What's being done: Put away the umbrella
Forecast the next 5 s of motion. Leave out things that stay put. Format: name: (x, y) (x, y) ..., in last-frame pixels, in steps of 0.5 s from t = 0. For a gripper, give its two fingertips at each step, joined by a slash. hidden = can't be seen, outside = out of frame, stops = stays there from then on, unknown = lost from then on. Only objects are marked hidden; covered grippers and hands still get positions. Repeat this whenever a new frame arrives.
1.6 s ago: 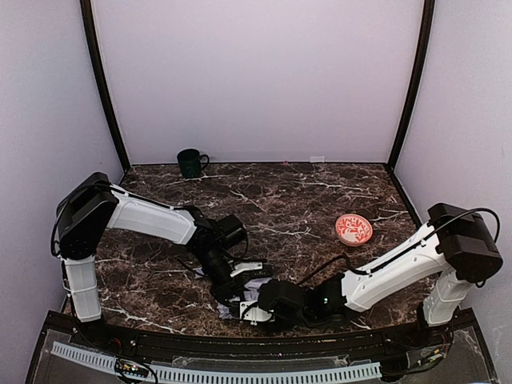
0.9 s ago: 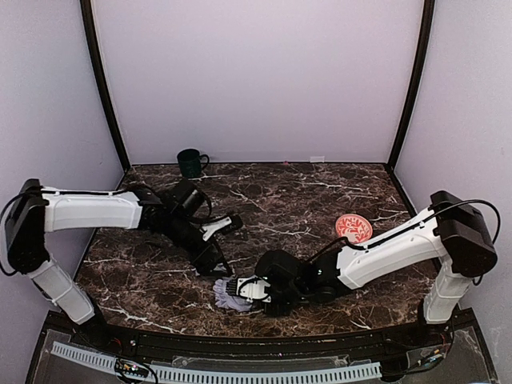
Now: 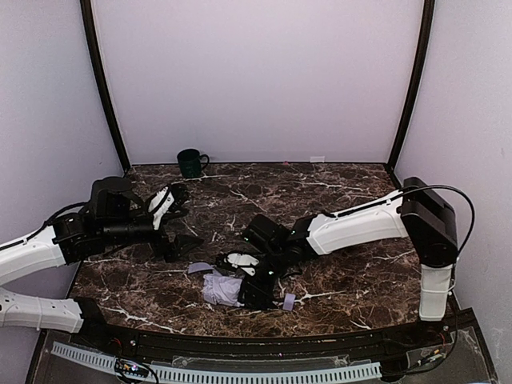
lavender folding umbrella: (242, 293) (243, 293) (244, 293) (258, 267) (269, 231) (274, 209) (276, 207) (278, 204) (280, 197) (283, 190) (275, 215)
robot's left gripper: (189, 213)/(203, 242) (201, 237)/(205, 267) (233, 274)/(227, 305) (223, 231)/(229, 274) (216, 218)/(228, 251) (239, 233)/(239, 261) (242, 248)/(242, 260) (245, 230)/(241, 263) (267, 253)/(258, 275) (251, 265)/(251, 265) (254, 234)/(254, 234)
robot's right gripper: (242, 301)/(245, 293) (245, 296)/(248, 291) (247, 296)/(250, 293) (258, 279)/(262, 276) (275, 222)/(278, 218) (280, 208)/(280, 202) (281, 205)/(281, 199) (288, 204)/(285, 196) (285, 193)/(282, 184) (286, 191)/(285, 182) (275, 255)/(271, 244)

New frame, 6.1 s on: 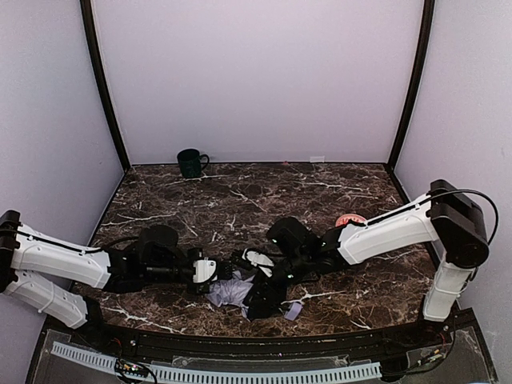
lavender folding umbrella: (250, 296) (255, 304) (260, 312) (266, 324) (266, 332) (267, 339) (267, 340) (267, 341) (272, 308) (273, 240) (255, 207)
robot's left gripper: (234, 273)/(234, 273) (234, 298)/(234, 298) (243, 314)/(243, 315) (252, 334)/(252, 335) (252, 350)/(252, 350) (251, 355)/(250, 355) (250, 356)/(250, 356) (250, 356)/(250, 356) (242, 321)/(236, 340) (193, 241)/(205, 268) (218, 237)/(228, 271)
robot's right gripper: (246, 301)/(249, 293) (246, 311)/(251, 300) (253, 320)/(261, 302) (266, 328)/(267, 303) (244, 291)/(248, 269) (253, 334)/(258, 313) (248, 335)/(252, 312) (252, 348)/(256, 331) (260, 311)/(262, 304) (270, 230)/(275, 221) (235, 191)/(235, 178)

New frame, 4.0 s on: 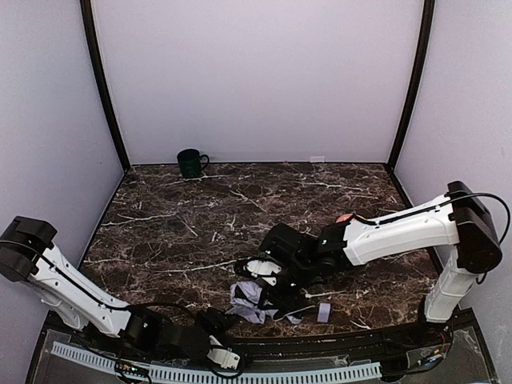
lavender folding umbrella: (272, 305) (273, 235) (254, 206) (243, 200) (253, 250) (248, 297) (245, 311) (243, 310) (242, 309) (243, 307) (248, 303)
robot's left gripper: (240, 317)/(234, 337) (193, 238)/(205, 264) (221, 238)/(231, 273) (240, 266)/(240, 269) (246, 235)/(246, 235) (237, 259)/(237, 259) (232, 279)/(232, 279) (229, 269)/(229, 270) (228, 269)/(228, 269) (230, 269)/(230, 270) (230, 286)/(230, 286)
robot's right gripper: (261, 305)/(264, 298) (269, 229)/(273, 220) (234, 192)/(234, 179) (233, 209)/(232, 196) (242, 261)/(239, 249) (240, 305)/(239, 294) (233, 320)/(232, 305) (236, 341)/(230, 302) (255, 332)/(252, 291) (253, 317)/(255, 299) (248, 312)/(250, 308)

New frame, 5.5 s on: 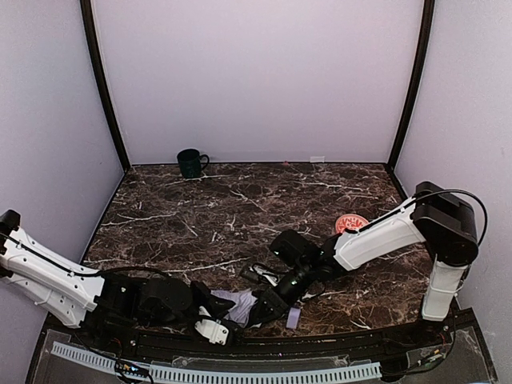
lavender folding umbrella: (251, 309) (254, 307) (254, 309) (256, 310) (257, 310) (259, 290) (261, 247) (262, 219) (262, 231) (258, 271) (256, 275)
robot's left gripper: (234, 308)/(234, 308) (244, 322)/(244, 322) (246, 328)/(246, 328) (248, 333)/(248, 333) (248, 333)/(248, 333) (248, 322)/(246, 328) (215, 257)/(225, 285) (239, 249)/(246, 278) (235, 265)/(235, 266) (224, 293)/(224, 294) (234, 295)/(234, 295)
robot's right gripper: (255, 318)/(257, 317) (258, 317)/(264, 315) (258, 317)/(268, 312) (253, 280)/(268, 267) (246, 325)/(257, 303) (252, 314)/(255, 308) (268, 239)/(272, 233) (257, 225)/(259, 218) (258, 236)/(260, 230) (251, 277)/(256, 275) (241, 269)/(263, 260)

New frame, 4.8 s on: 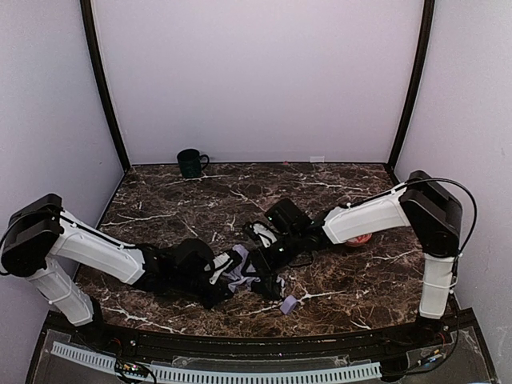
lavender folding umbrella: (256, 275) (256, 275) (255, 273) (252, 263) (250, 253) (244, 202) (239, 153) (242, 187) (246, 220) (243, 241) (243, 254)
robot's left gripper: (230, 295)/(230, 296) (233, 294)/(234, 294) (230, 294)/(230, 295) (228, 295)/(228, 295) (225, 290)/(225, 290) (199, 181)/(199, 181) (225, 197)/(225, 198) (225, 210)/(226, 211) (236, 217)/(236, 218) (232, 233)/(231, 243) (201, 175)/(211, 195)
robot's right gripper: (244, 273)/(257, 268) (239, 249)/(264, 237) (244, 287)/(271, 267) (253, 287)/(274, 270) (254, 279)/(258, 276) (238, 179)/(238, 179) (247, 172)/(243, 174) (260, 227)/(254, 225) (266, 252)/(260, 248) (259, 272)/(254, 268) (256, 278)/(253, 275)

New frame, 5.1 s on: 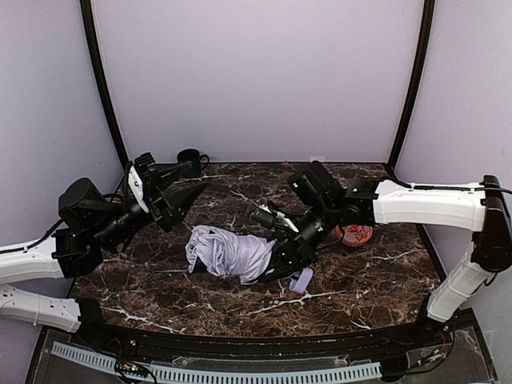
lavender folding umbrella: (244, 257) (260, 191) (230, 205) (229, 209) (222, 214) (215, 219) (207, 211) (190, 138) (212, 241) (216, 265) (215, 266)
robot's left gripper: (190, 163)/(204, 182) (181, 191)/(191, 203) (210, 198)/(227, 205) (194, 189)/(212, 184) (193, 184)/(213, 171) (208, 187)/(223, 179) (207, 200)/(215, 202) (193, 106)/(205, 113) (224, 245)/(233, 253) (235, 202)/(241, 214) (241, 258)/(231, 277)
robot's right gripper: (259, 277)/(257, 274) (261, 215)/(264, 211) (234, 226)/(239, 222) (229, 227)/(235, 223) (225, 213)/(231, 210) (216, 222)/(222, 218) (218, 255)/(243, 225) (270, 215)/(295, 183) (269, 245)/(291, 214) (260, 236)/(278, 203) (243, 273)/(235, 234)

